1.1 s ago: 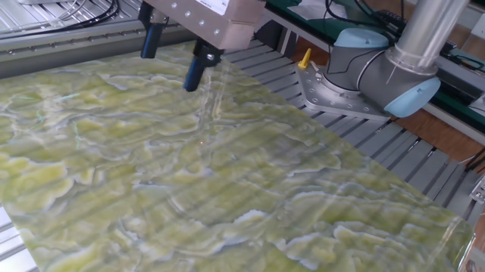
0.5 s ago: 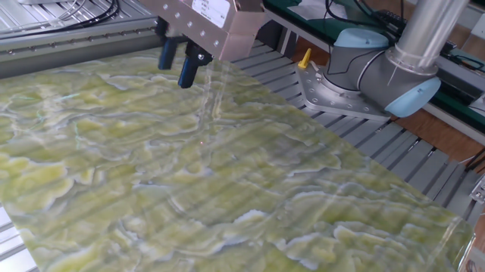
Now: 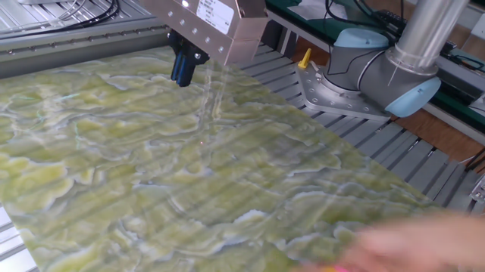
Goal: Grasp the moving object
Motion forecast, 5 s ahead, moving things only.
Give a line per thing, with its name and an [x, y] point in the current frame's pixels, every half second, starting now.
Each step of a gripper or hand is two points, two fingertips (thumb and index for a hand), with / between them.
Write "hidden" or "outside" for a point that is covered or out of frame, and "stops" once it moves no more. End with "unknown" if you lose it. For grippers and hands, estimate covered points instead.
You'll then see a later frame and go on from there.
yellow toy octopus with pink hat: [327, 270] [298, 269] [287, 267] [283, 265] [280, 264] [277, 263] [273, 262] [269, 261] [265, 261] [263, 261] [259, 261]
human hand on the right: [302, 267]/[333, 270] [293, 225]/[318, 257] outside outside outside outside outside outside outside outside outside
gripper: [178, 83]/[174, 81] [188, 93]/[176, 85] [199, 100]/[188, 92] [217, 103]/[193, 88] [228, 128]/[190, 106] [237, 195]/[201, 169] [235, 187]/[198, 162] [262, 224]/[223, 194] outside/[234, 236] outside/[236, 239] outside/[240, 243]

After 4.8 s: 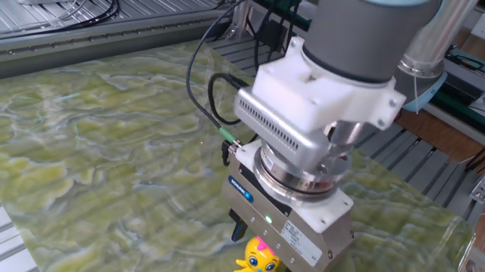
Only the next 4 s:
yellow toy octopus with pink hat: [260, 261] [257, 261] [254, 262] [253, 263] [236, 241] [201, 165] [180, 128] [183, 130] [185, 131]
gripper: outside/[240, 242] outside/[238, 247] outside/[241, 250] [252, 268]/[249, 263] [232, 237]/[228, 232] [194, 158]/[190, 155] [180, 134]/[176, 131] [187, 134]/[183, 132] [181, 143]/[177, 141]

